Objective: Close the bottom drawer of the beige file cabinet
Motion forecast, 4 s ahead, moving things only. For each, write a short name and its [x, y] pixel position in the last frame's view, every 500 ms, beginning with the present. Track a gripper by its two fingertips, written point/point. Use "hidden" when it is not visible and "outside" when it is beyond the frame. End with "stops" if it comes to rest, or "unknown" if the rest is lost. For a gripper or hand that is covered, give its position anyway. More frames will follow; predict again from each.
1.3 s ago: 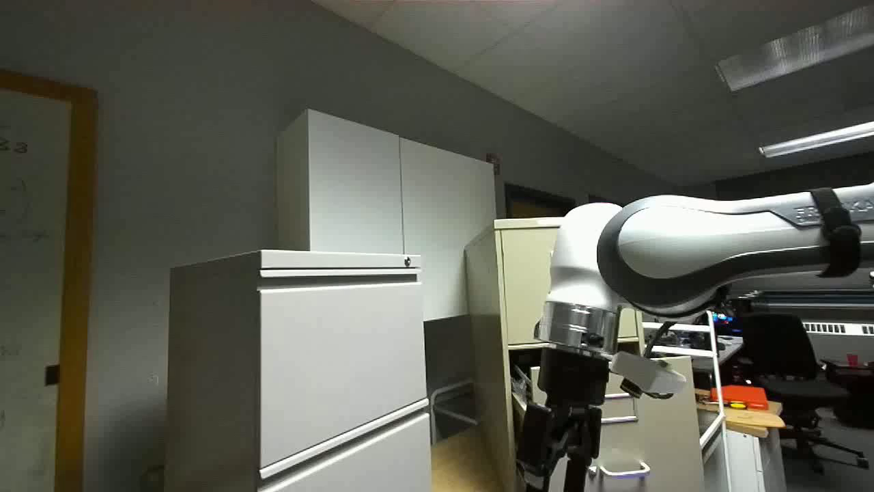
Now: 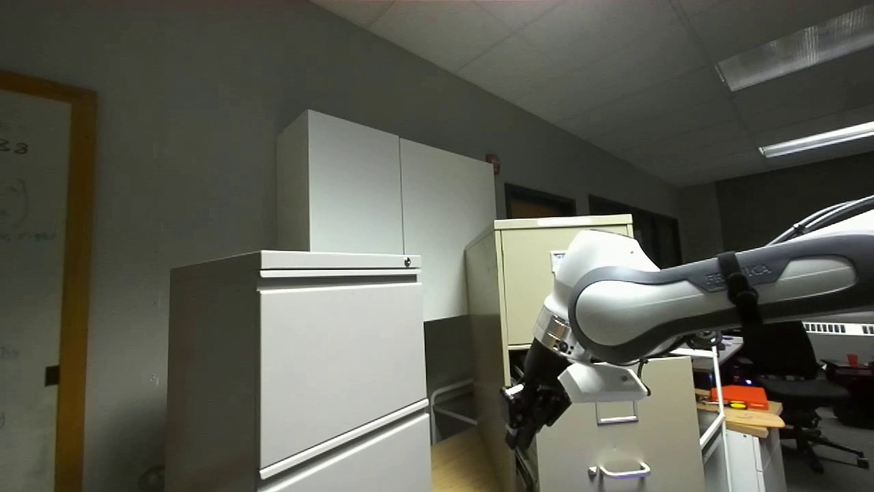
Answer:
beige file cabinet drawer: [608, 437] [608, 437] [606, 436] [600, 431] [593, 424] [587, 418] [581, 412] stops
gripper: [524, 442]/[511, 443] [543, 429]/[542, 429] [563, 409]/[562, 409] [555, 403]/[555, 403] [546, 398]/[546, 398] [537, 392]/[537, 393] [524, 395]/[524, 395] [502, 396]/[501, 396] [480, 390]/[480, 390]

